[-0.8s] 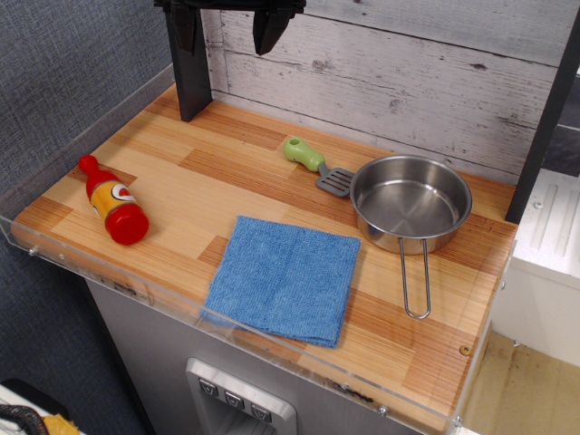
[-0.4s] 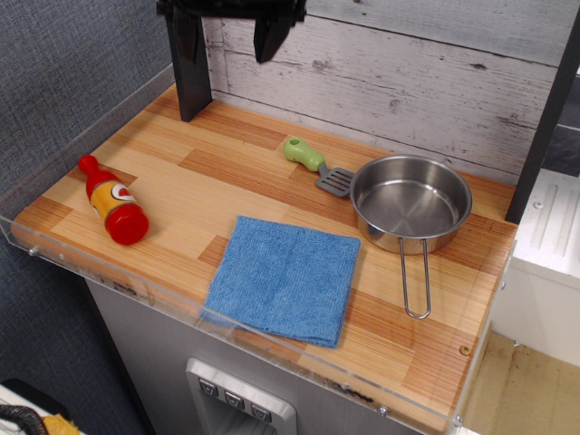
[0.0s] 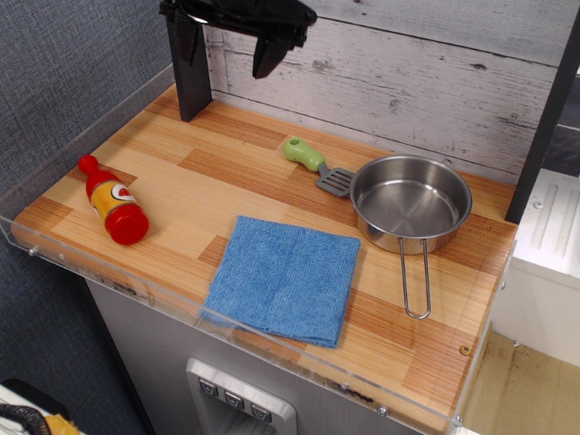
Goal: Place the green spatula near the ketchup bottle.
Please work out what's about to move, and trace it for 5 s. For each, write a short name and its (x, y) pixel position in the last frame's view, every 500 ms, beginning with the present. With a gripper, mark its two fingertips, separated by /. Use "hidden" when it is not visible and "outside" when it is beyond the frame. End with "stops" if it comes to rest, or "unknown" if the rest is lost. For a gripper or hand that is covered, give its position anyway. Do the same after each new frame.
green-handled spatula: (319, 168) (319, 168) (319, 168) (319, 168) (319, 168) (320, 168) (319, 166) (319, 129) (318, 92) (285, 89) (229, 109)
black robot gripper: (188, 63)/(257, 78) (211, 92)/(276, 75) (233, 115)/(285, 89) (259, 140)/(304, 116) (285, 165)/(326, 146) (297, 169)/(325, 158) (295, 166)/(321, 157) (293, 127)/(322, 119) (291, 89)/(323, 81) (257, 85)/(291, 79) (203, 106)/(238, 100)

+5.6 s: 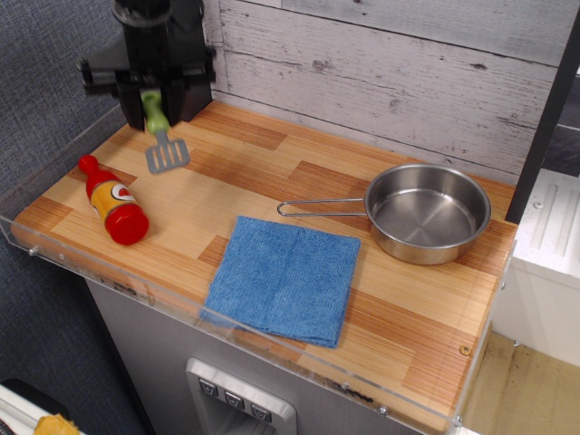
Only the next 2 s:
green-handled spatula: (162, 133) (171, 163) (176, 184) stops
black robot gripper: (138, 130)/(173, 125) (150, 158)/(183, 156) (151, 175)/(195, 173) (144, 167)/(202, 166) (143, 154)/(205, 155)

